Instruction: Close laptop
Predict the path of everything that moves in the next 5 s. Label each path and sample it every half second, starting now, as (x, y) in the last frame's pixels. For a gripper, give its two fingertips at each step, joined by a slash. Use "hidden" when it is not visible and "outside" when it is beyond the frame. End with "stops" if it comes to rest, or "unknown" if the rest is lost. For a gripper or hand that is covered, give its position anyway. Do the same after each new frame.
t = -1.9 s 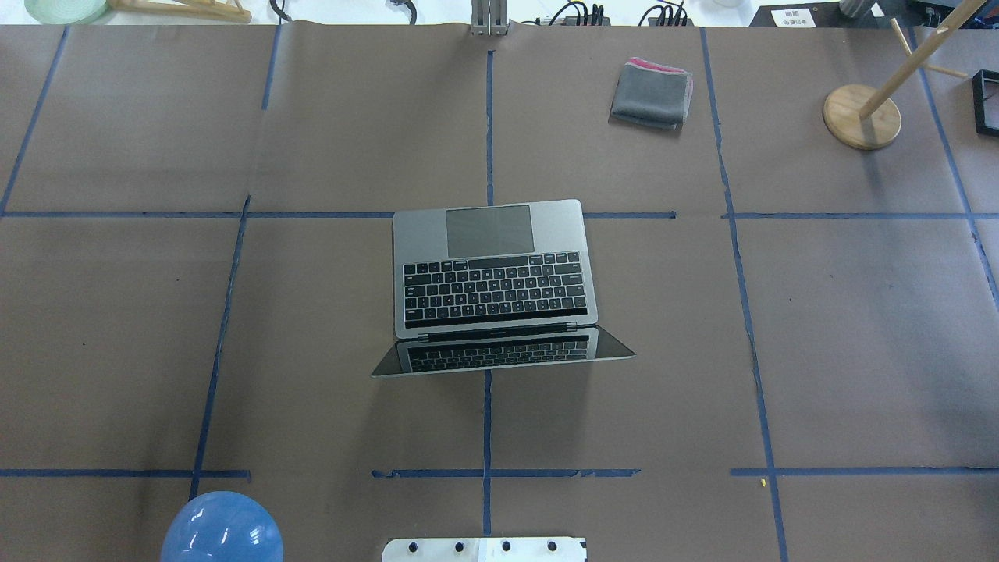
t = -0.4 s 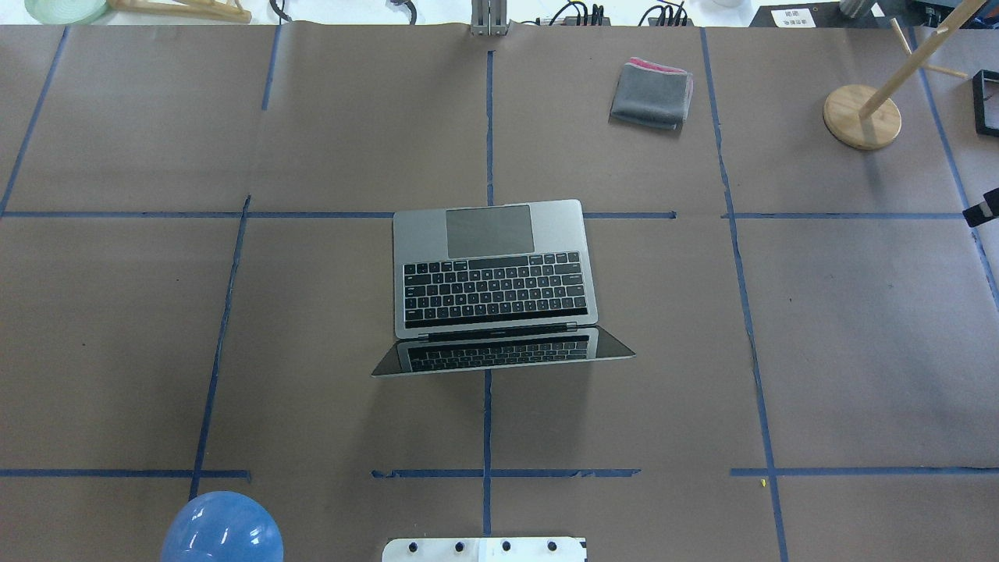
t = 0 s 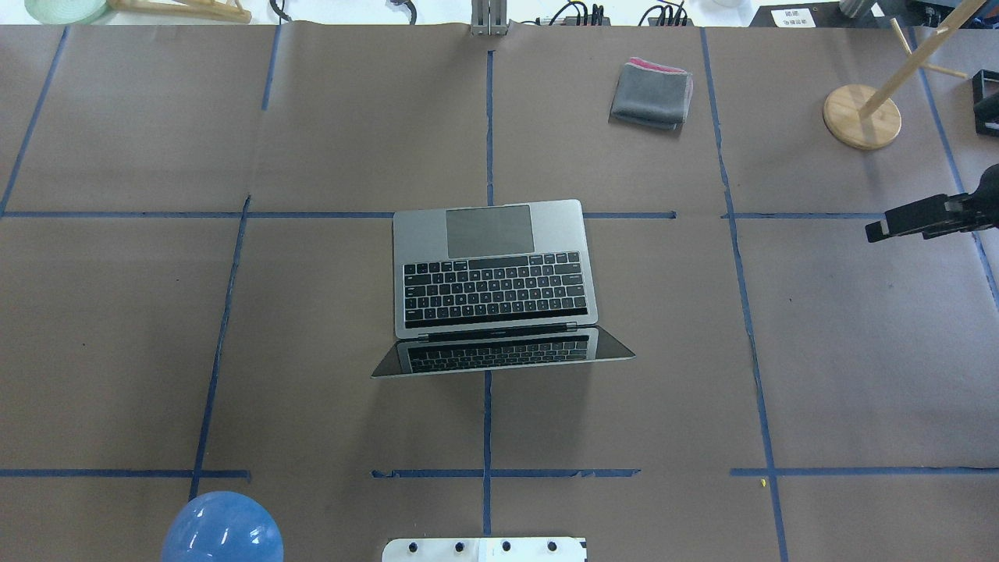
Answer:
robot's left gripper: outside (61, 242)/(105, 260) (208, 319)/(245, 331) (298, 374)/(314, 382) (345, 408)/(347, 408) (379, 409)/(379, 410) (382, 411)/(383, 411) (381, 401)/(382, 401) (384, 385)/(384, 385) (380, 370)/(381, 371) (379, 366)/(379, 366)
robot's right gripper: (868, 236)/(919, 232) (760, 297)/(808, 298) (713, 353)/(751, 350) (712, 422)/(728, 418) (692, 432)/(692, 432) (654, 406)/(654, 406) (641, 395)/(641, 395) (640, 365)/(640, 365) (624, 345)/(624, 345) (629, 341)/(629, 341) (636, 360)/(636, 360)

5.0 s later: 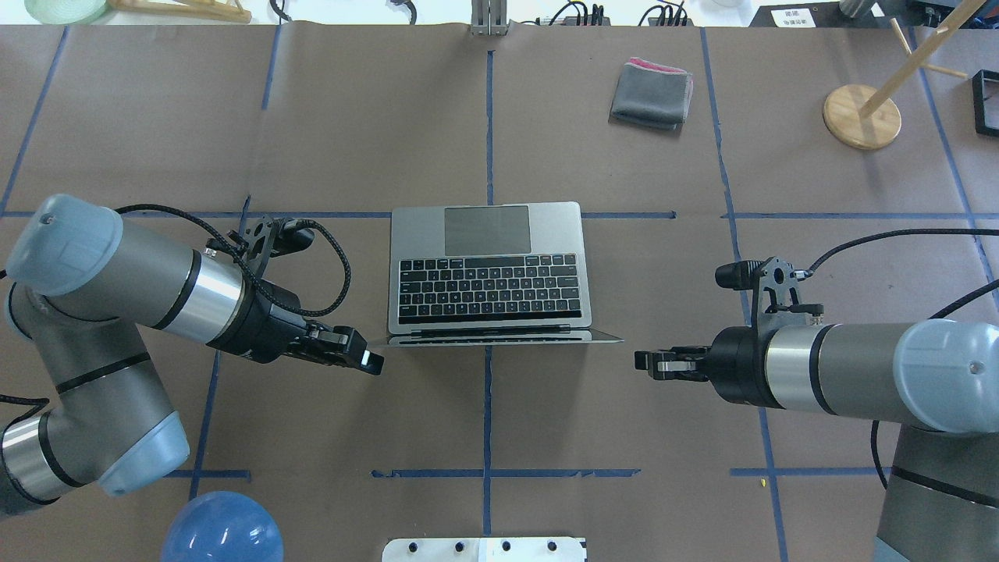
robot's left gripper: (379, 366)/(379, 366) (377, 360)/(377, 360) (370, 321)/(371, 321) (378, 291)/(379, 291) (384, 264)/(385, 264) (384, 241)/(385, 241) (391, 223)/(391, 223) (388, 225)/(389, 225) (384, 225)/(385, 225) (291, 196)/(326, 191) (108, 164)/(165, 180)
robot's right gripper: (636, 360)/(636, 360) (611, 357)/(611, 357) (604, 342)/(604, 342) (594, 296)/(594, 296) (588, 258)/(588, 258) (585, 230)/(585, 230) (573, 212)/(573, 212) (574, 217)/(574, 217) (579, 212)/(580, 212) (646, 184)/(675, 189) (791, 175)/(848, 173)

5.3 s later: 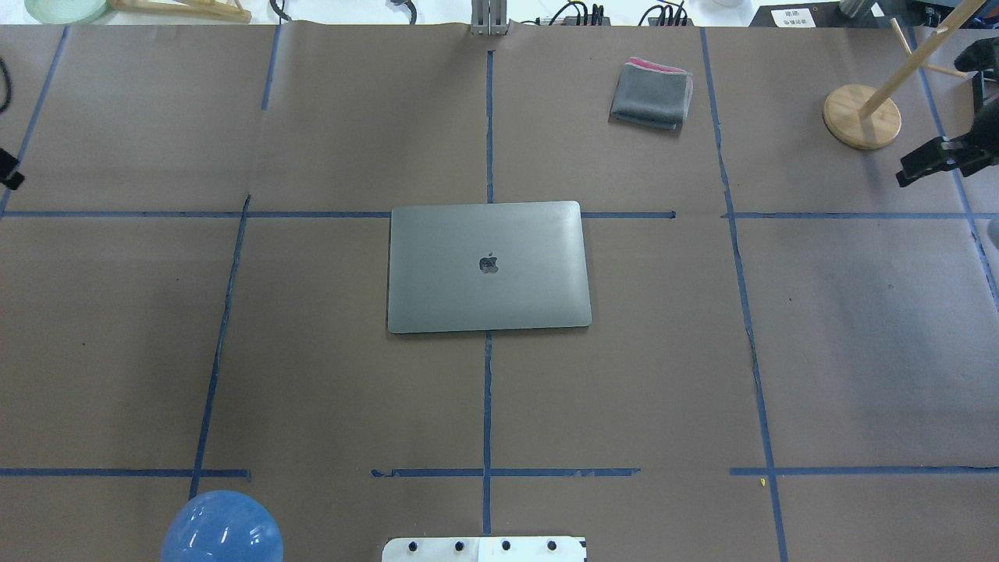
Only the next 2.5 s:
robot's left gripper: outside/(15, 185) outside outside stops
robot's right gripper: (902, 182)/(959, 172) outside outside stops

